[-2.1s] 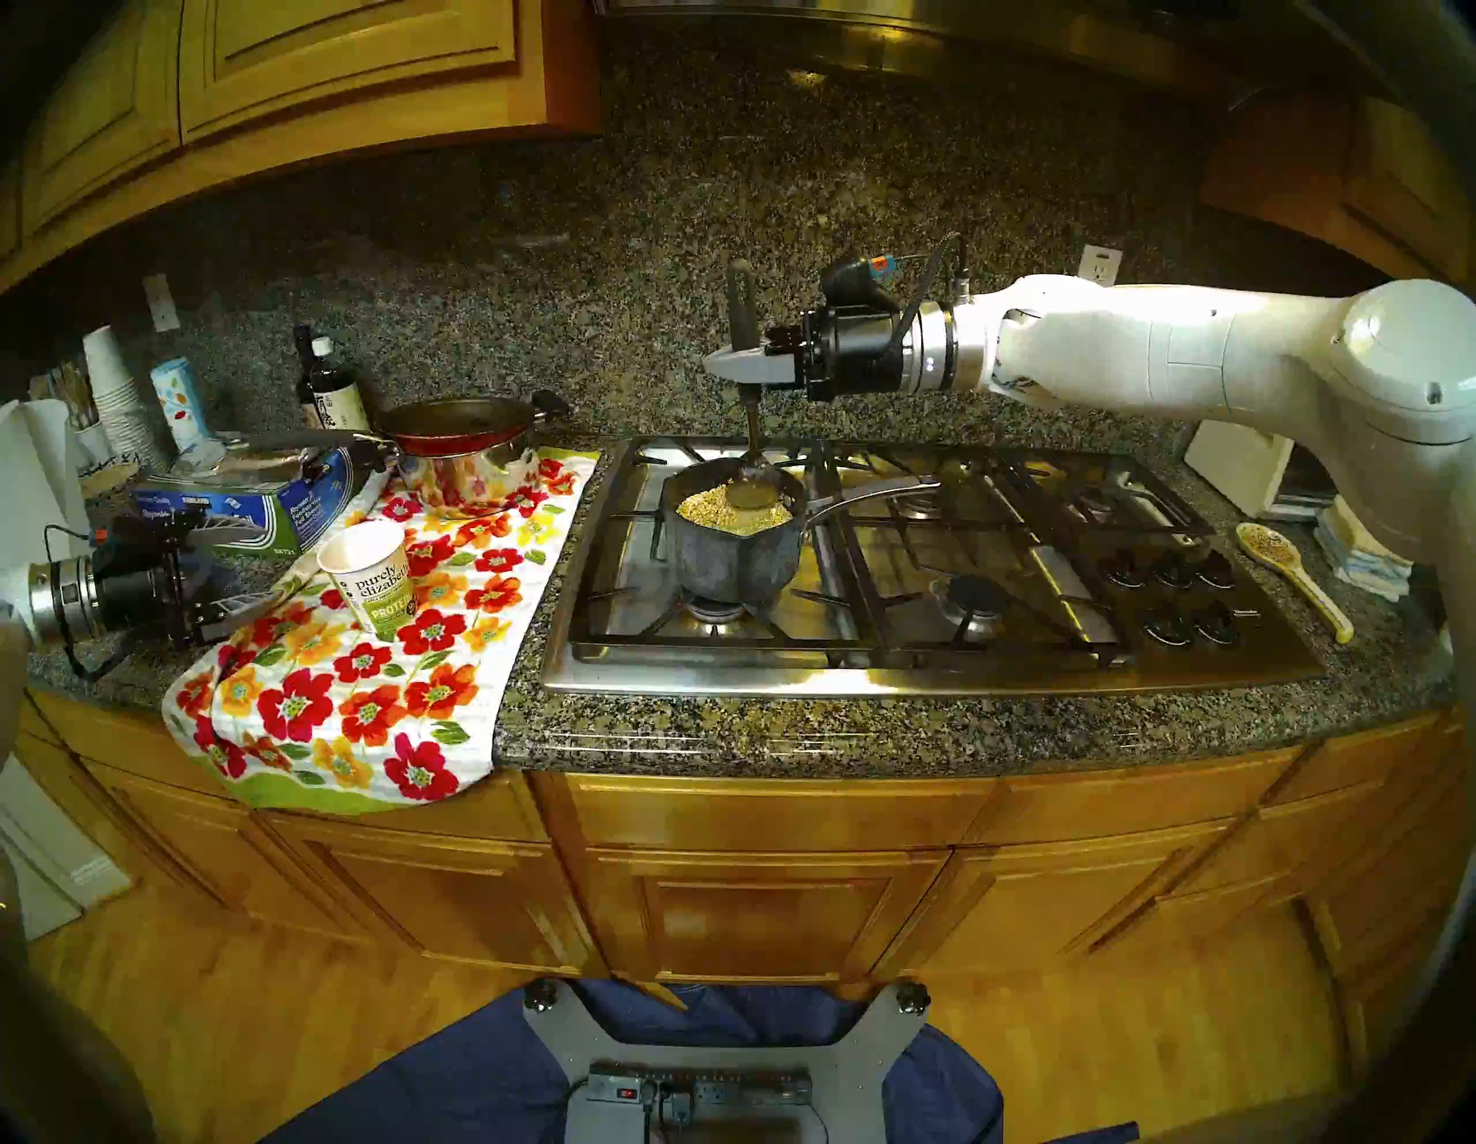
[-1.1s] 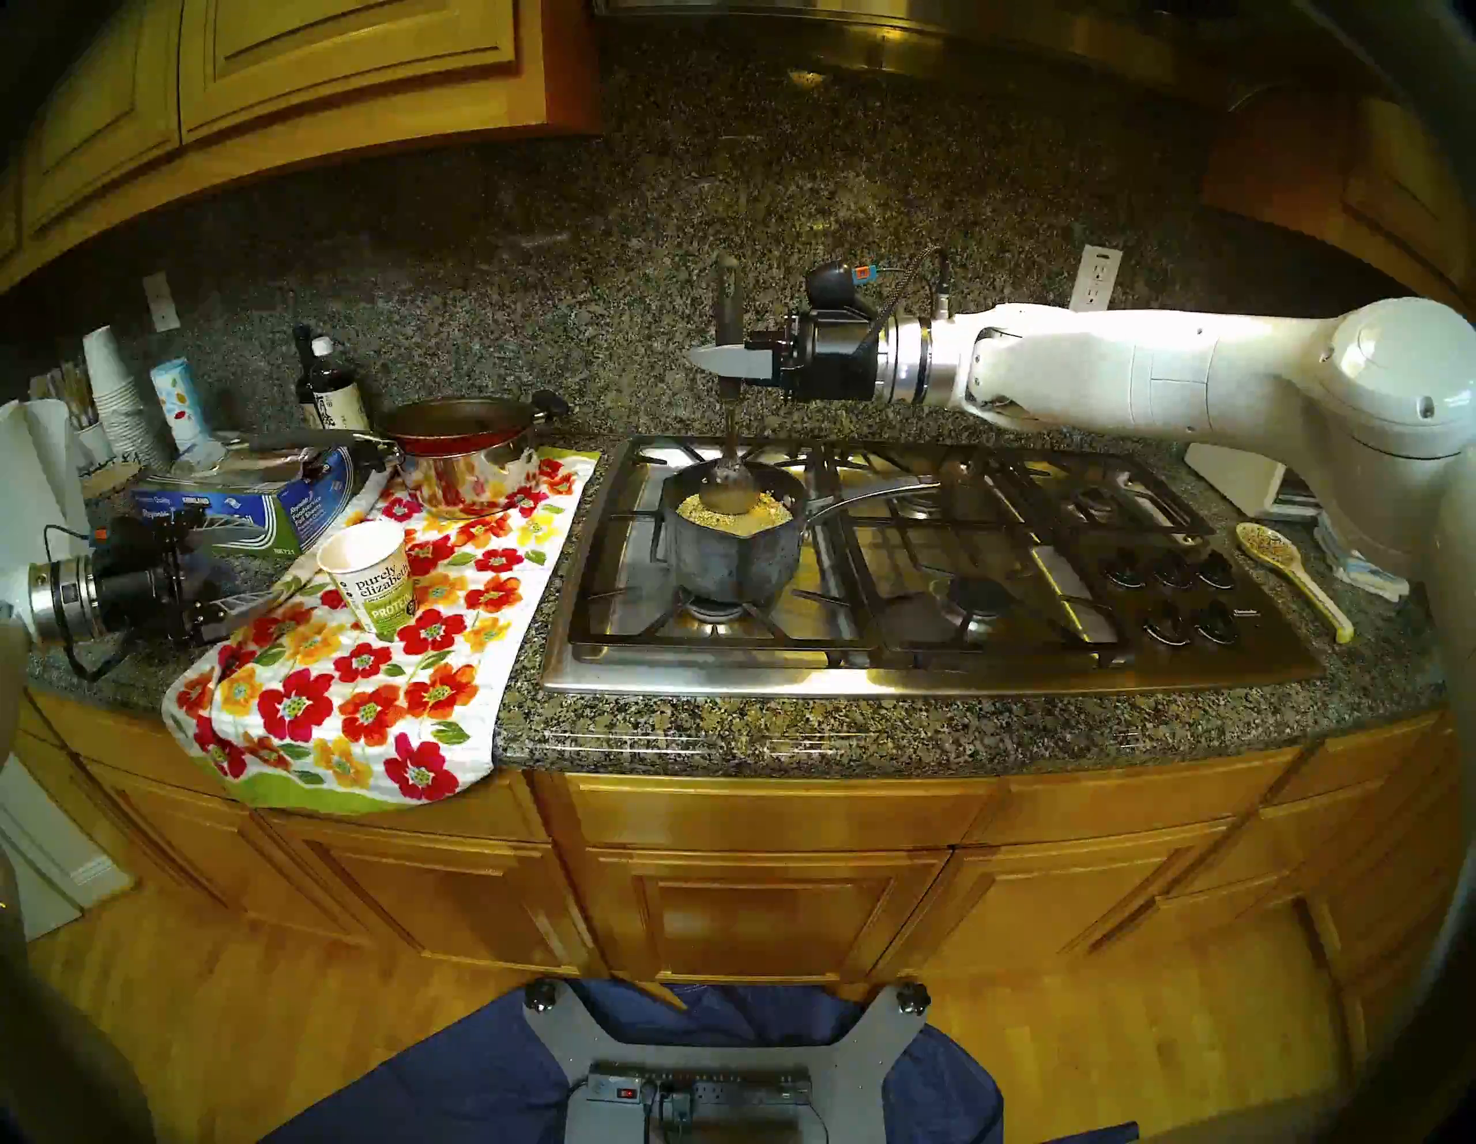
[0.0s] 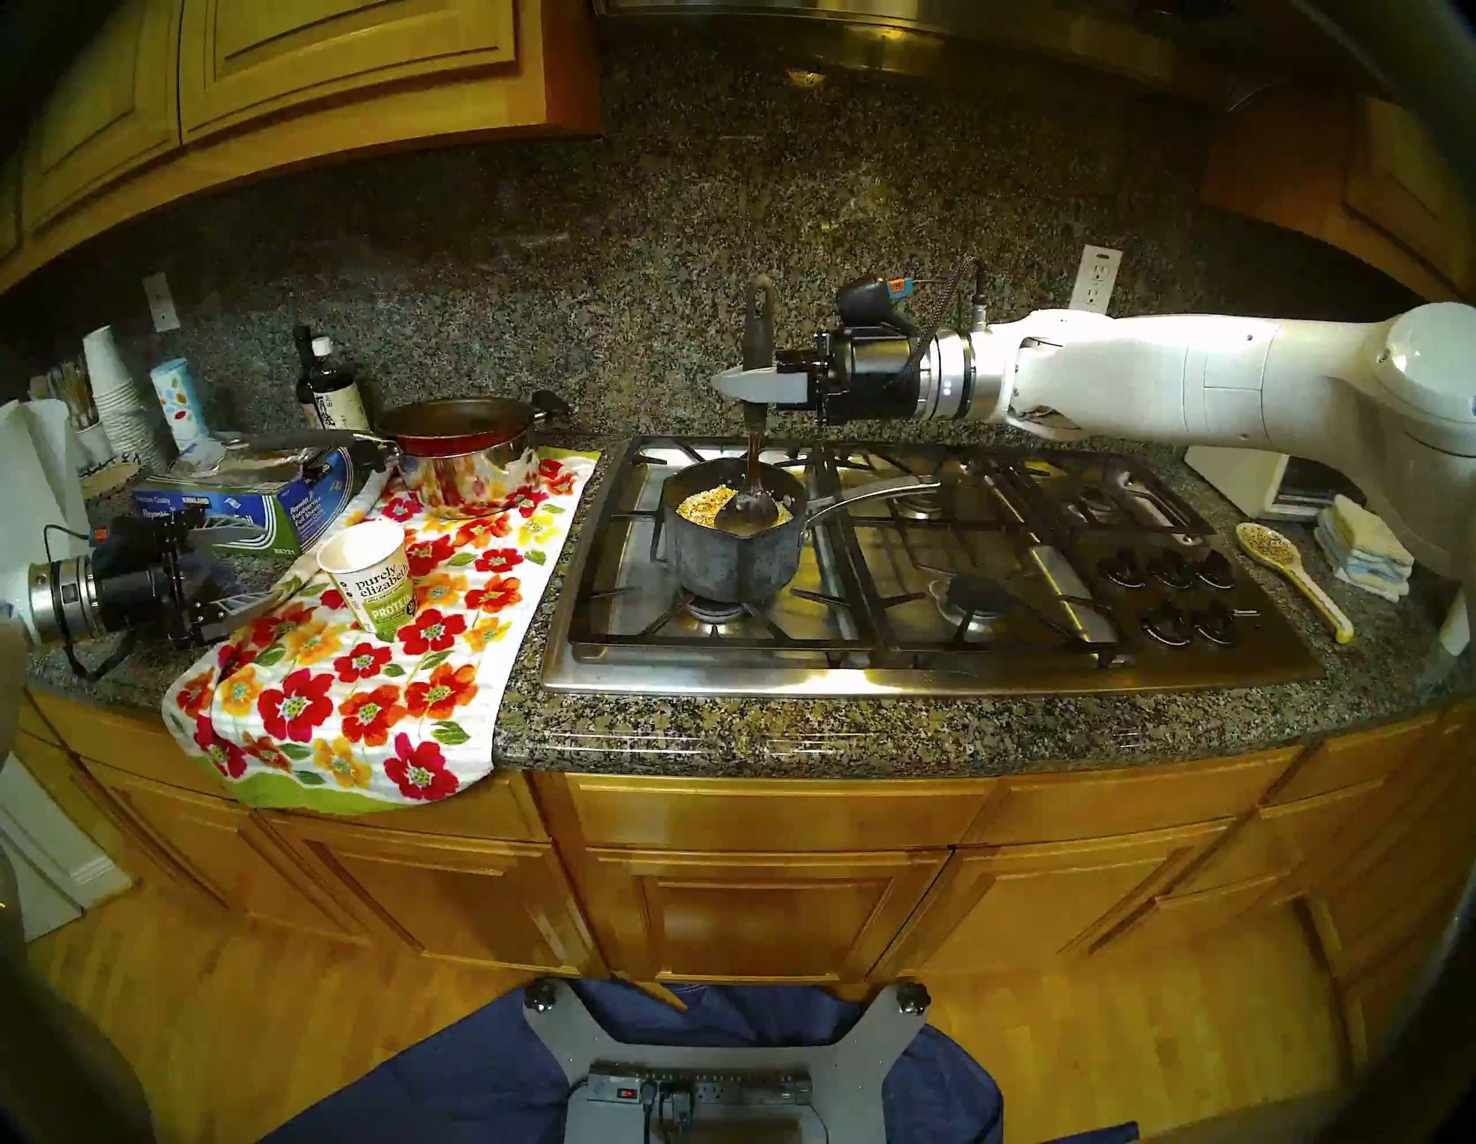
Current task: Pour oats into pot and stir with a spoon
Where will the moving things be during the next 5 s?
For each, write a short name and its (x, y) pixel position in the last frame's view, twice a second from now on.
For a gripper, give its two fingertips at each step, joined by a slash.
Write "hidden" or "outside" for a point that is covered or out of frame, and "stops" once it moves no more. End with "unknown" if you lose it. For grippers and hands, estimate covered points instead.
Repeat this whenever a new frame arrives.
black-handled serving spoon: (754, 420) (715, 404) (697, 417) (708, 422) (733, 424) (756, 429) (780, 431) (783, 430) (756, 426) (729, 423) (710, 422)
robot's right gripper: (760, 380)/(760, 381) (723, 370)/(723, 371) (695, 377)/(694, 378) (708, 382)/(707, 383) (739, 383)/(739, 384) (769, 391)/(769, 392) (804, 398)/(804, 399) (815, 401)/(816, 402) (801, 400)/(802, 401) (742, 389)/(743, 390) (701, 388)/(701, 389)

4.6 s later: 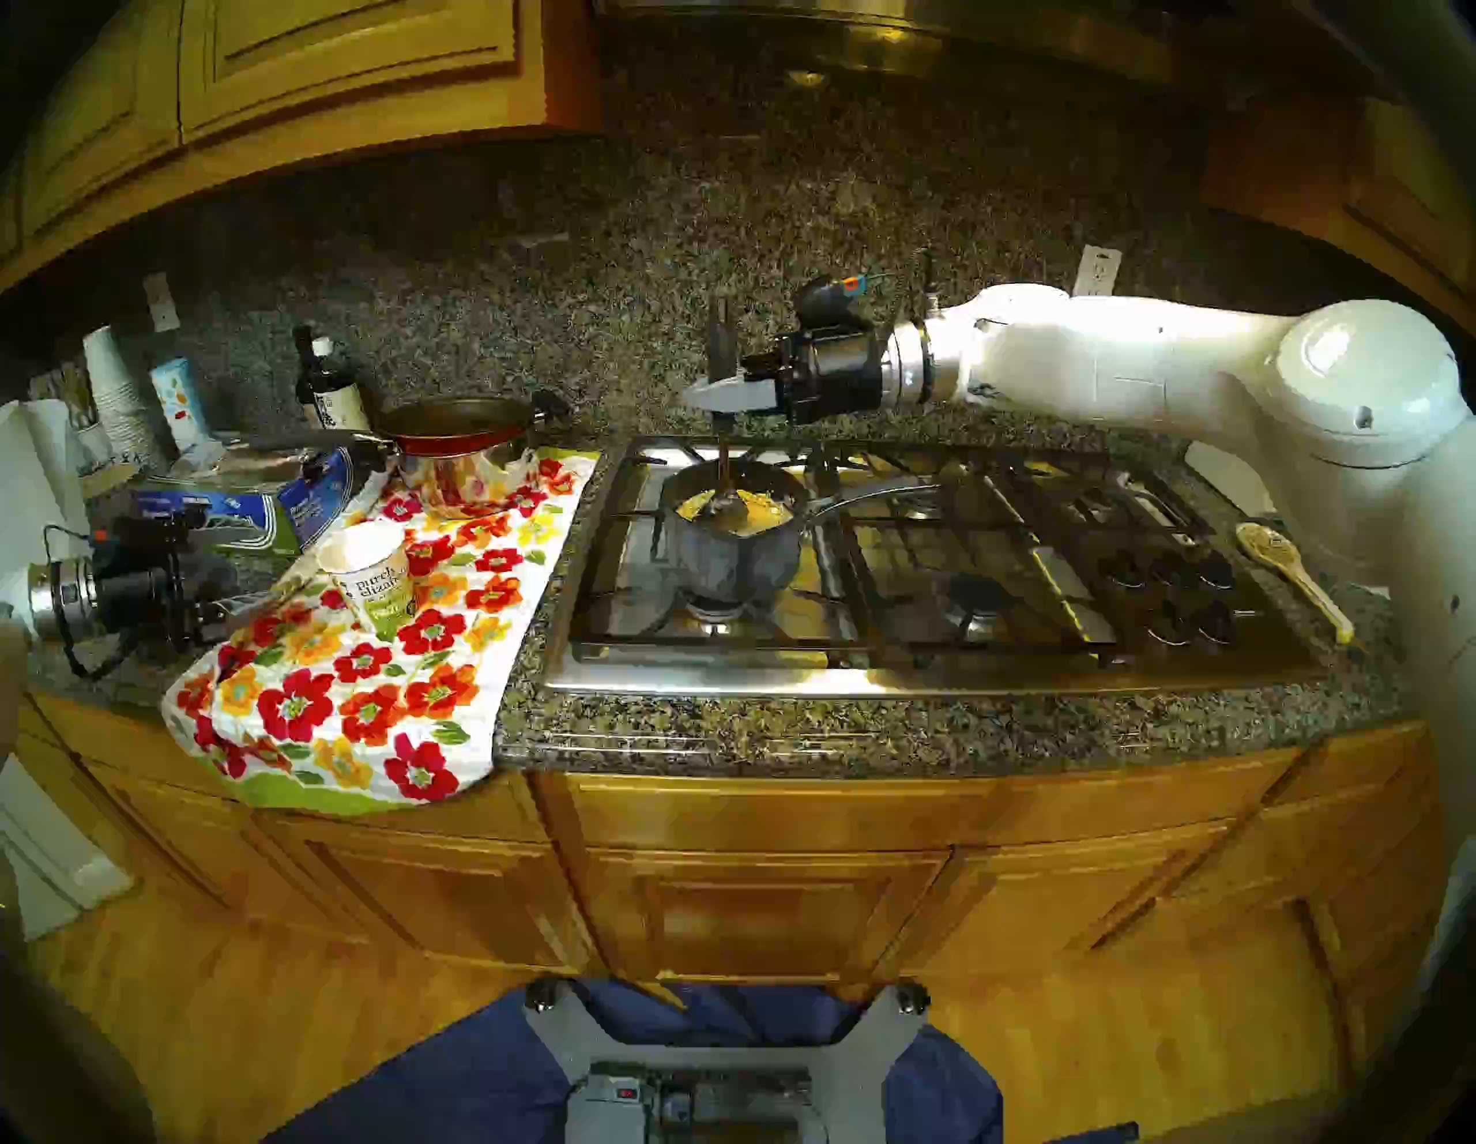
black-handled serving spoon: (724, 422) (706, 422) (710, 421) (732, 421) (755, 423) (774, 429) (778, 434) (763, 429) (747, 424) (709, 418) (693, 418)
robot's right gripper: (730, 389)/(731, 391) (698, 387)/(698, 388) (710, 377)/(710, 378) (735, 383)/(734, 385) (768, 387)/(768, 388) (793, 400)/(793, 401) (811, 423)/(811, 424) (803, 412)/(804, 413) (764, 398)/(765, 400) (711, 380)/(711, 381) (692, 391)/(692, 392)

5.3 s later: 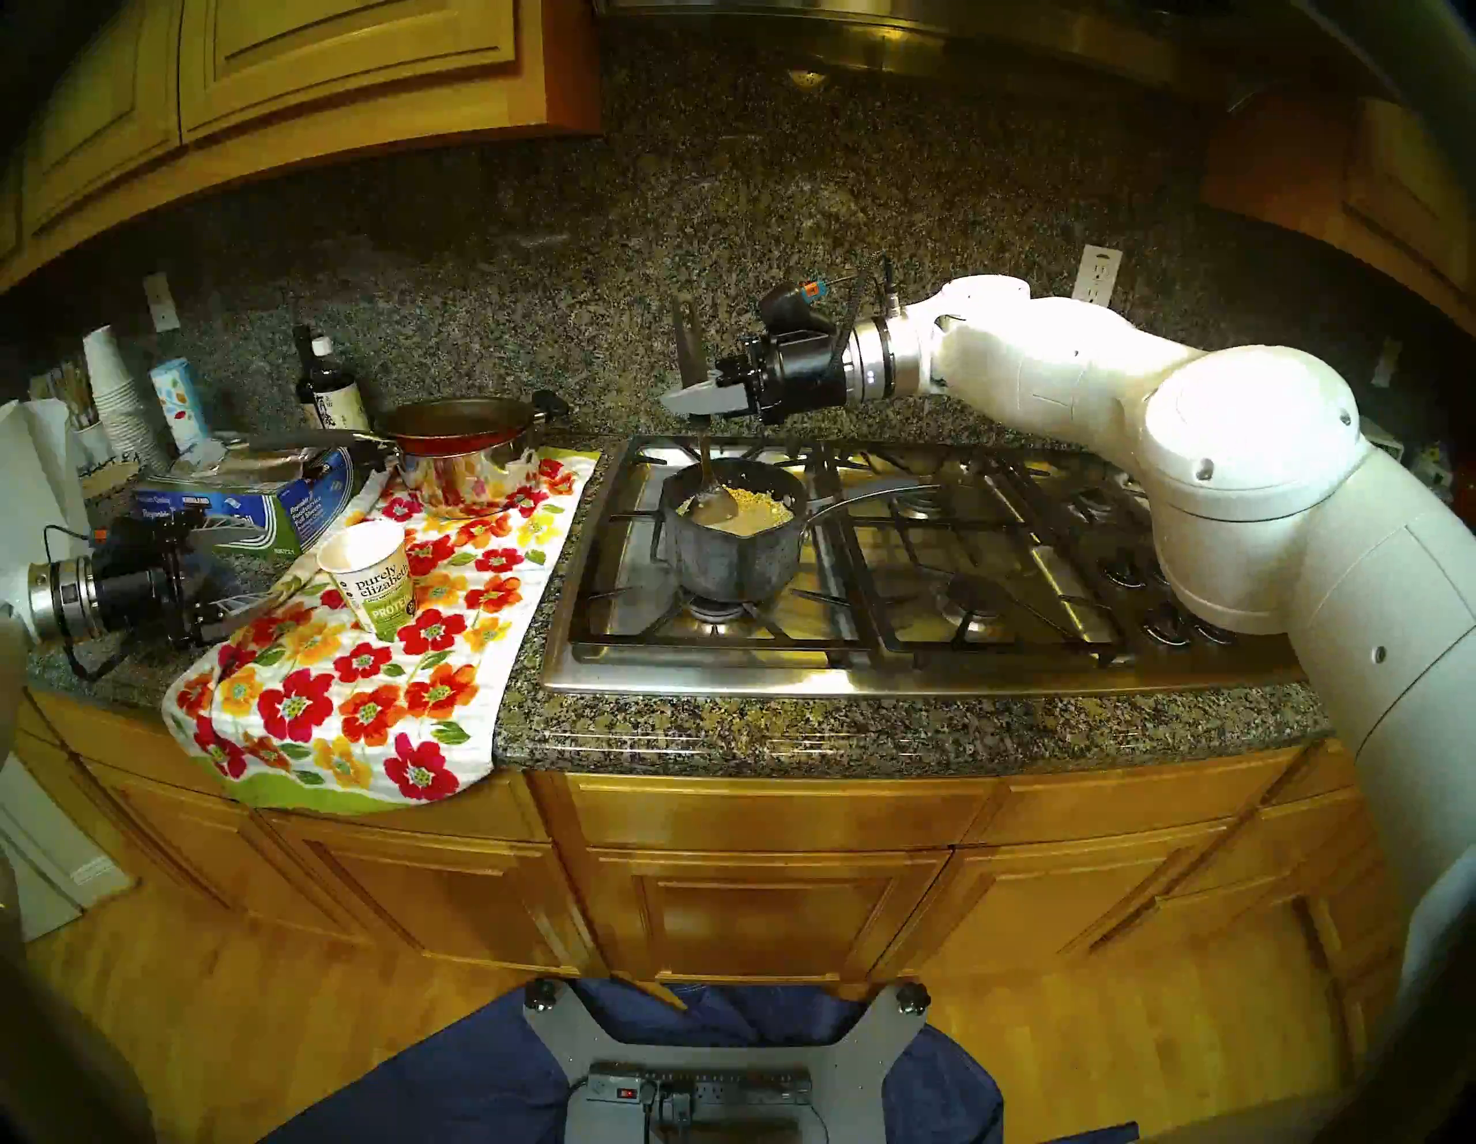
black-handled serving spoon: (699, 422) (726, 424) (754, 427) (777, 435) (802, 440) (819, 430) (808, 423) (781, 423) (755, 424) (747, 428) (759, 430)
robot's right gripper: (703, 393)/(703, 394) (735, 391)/(735, 393) (769, 397)/(769, 399) (796, 412)/(796, 413) (824, 429)/(825, 430) (849, 411)/(849, 412) (846, 399)/(846, 401) (811, 407)/(812, 409) (775, 400)/(776, 401) (747, 411)/(747, 412) (776, 414)/(776, 415)

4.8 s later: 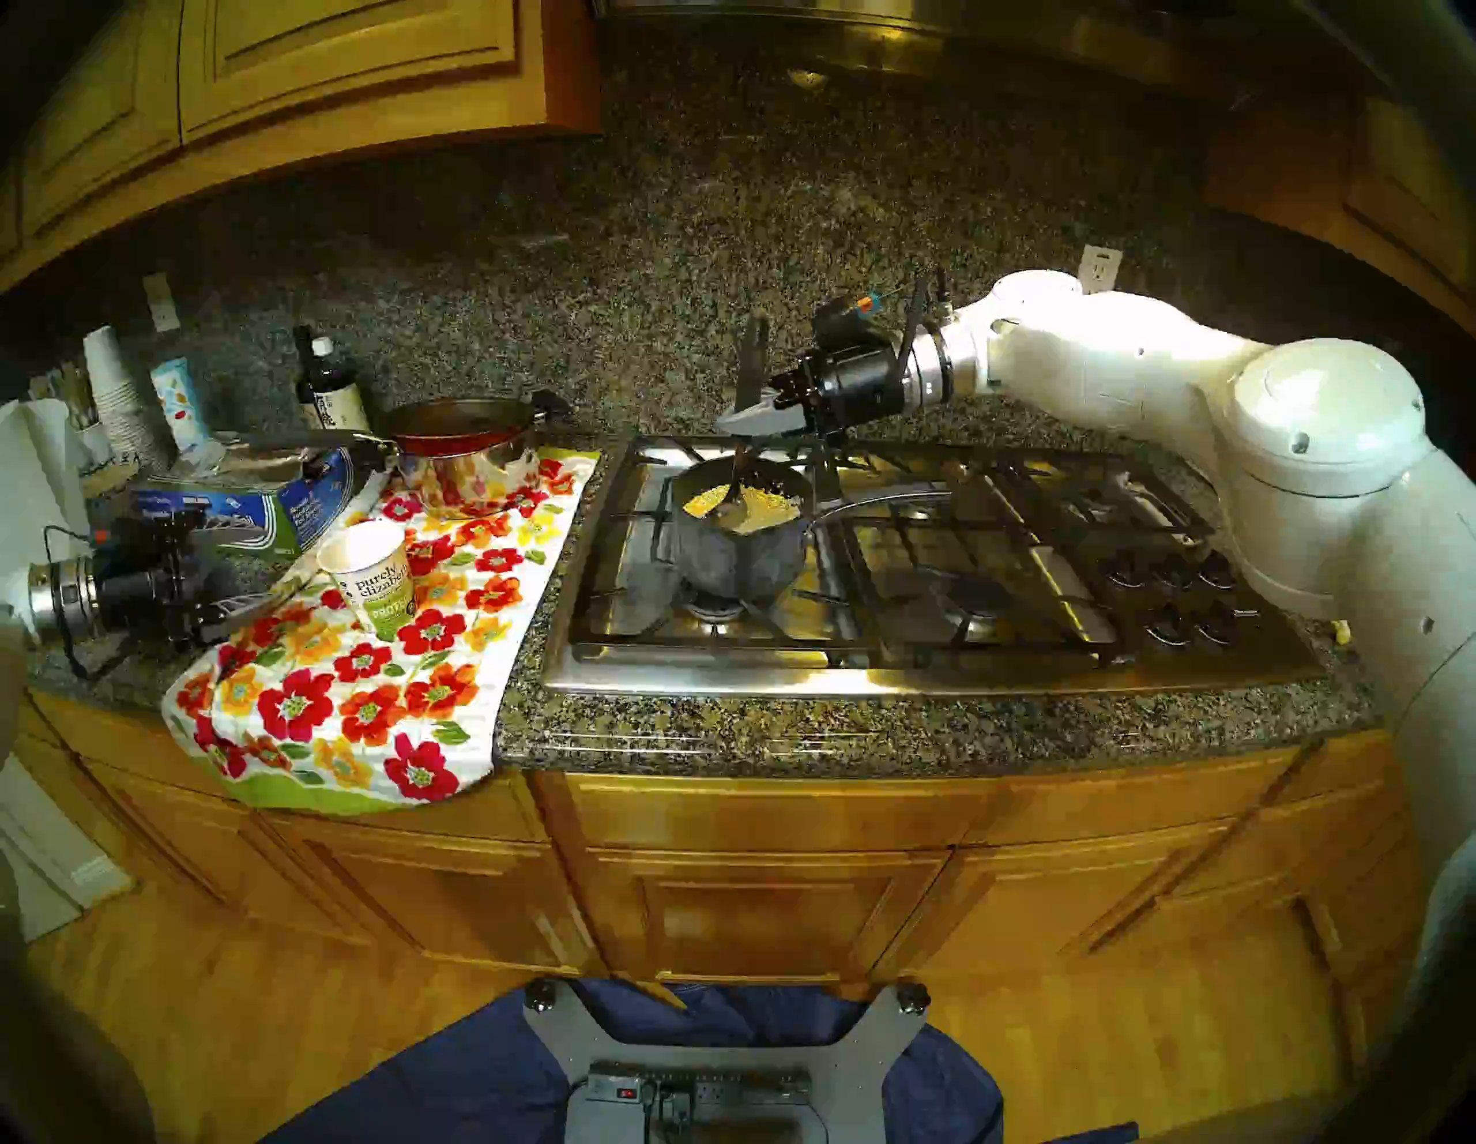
black-handled serving spoon: (745, 431) (779, 429) (777, 445) (780, 457) (791, 459) (790, 462) (775, 467) (763, 472) (761, 477) (766, 480) (773, 482)
robot's right gripper: (758, 413)/(759, 414) (801, 412)/(802, 413) (796, 429)/(796, 431) (797, 452)/(797, 453) (814, 459)/(814, 460) (810, 465)/(811, 466) (794, 472)/(794, 473) (777, 477)/(778, 479) (776, 484)/(776, 486) stops

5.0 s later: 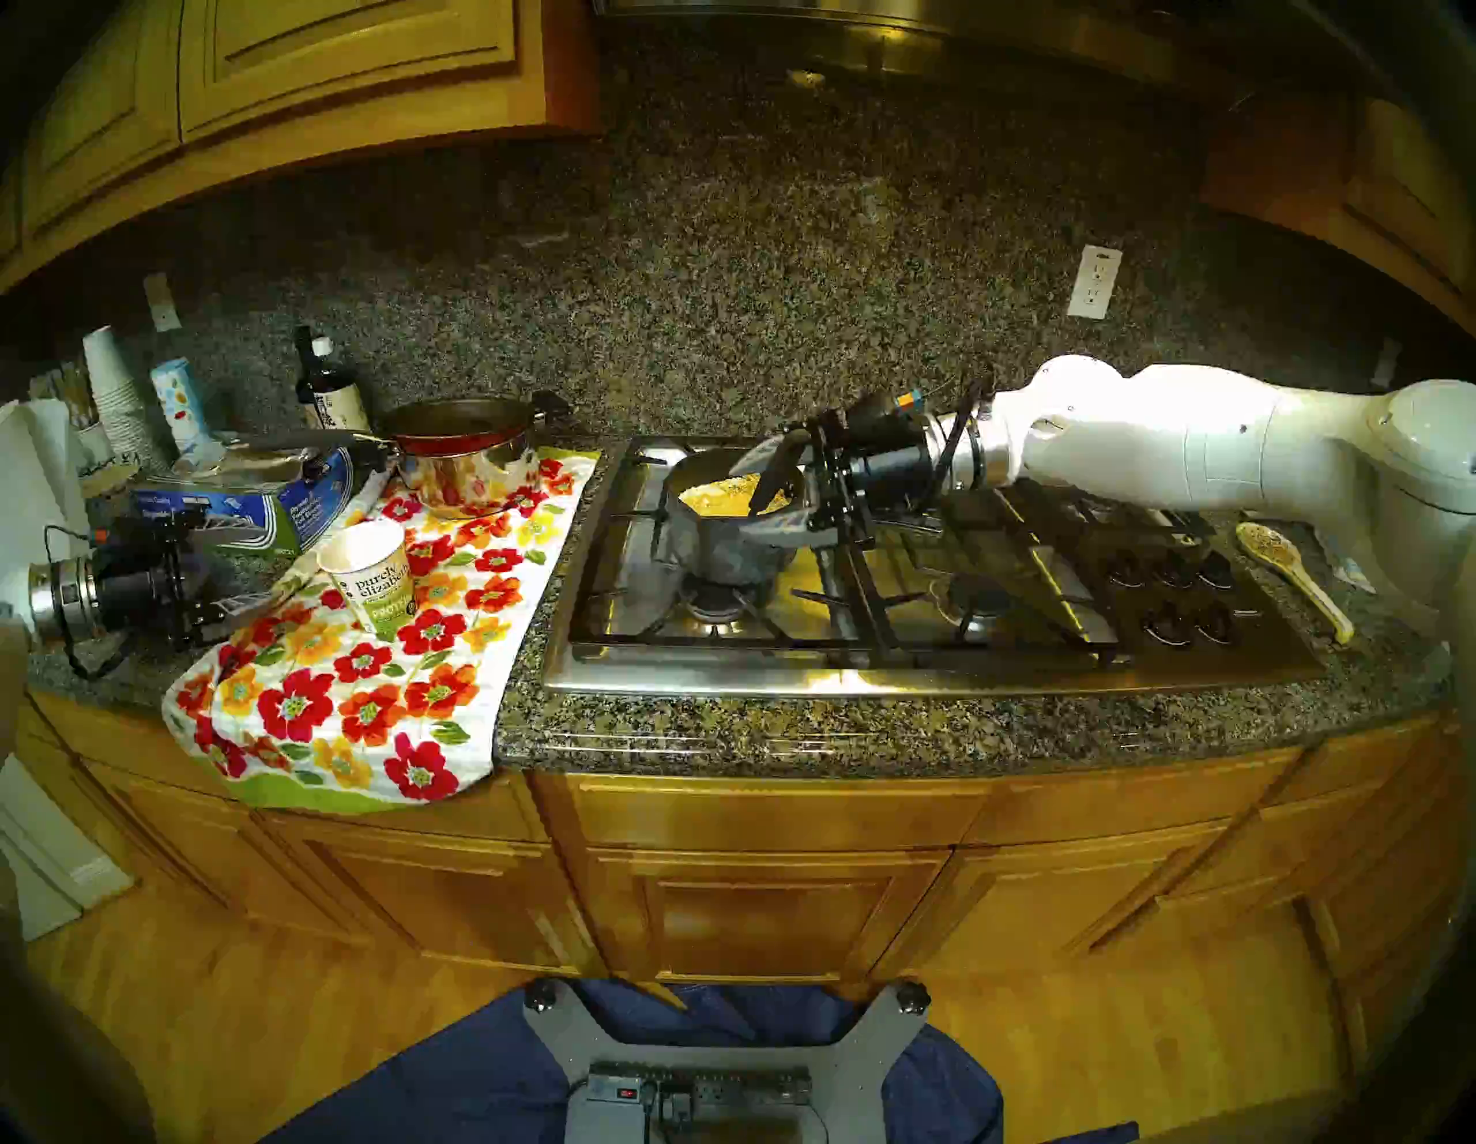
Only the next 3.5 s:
robot's right gripper: (781, 491)/(781, 493) (777, 458)/(793, 524) (797, 440)/(815, 508) (825, 397)/(839, 464) (867, 367)/(883, 433) (893, 328)/(907, 392) (911, 263)/(919, 319) (890, 242)/(893, 293)

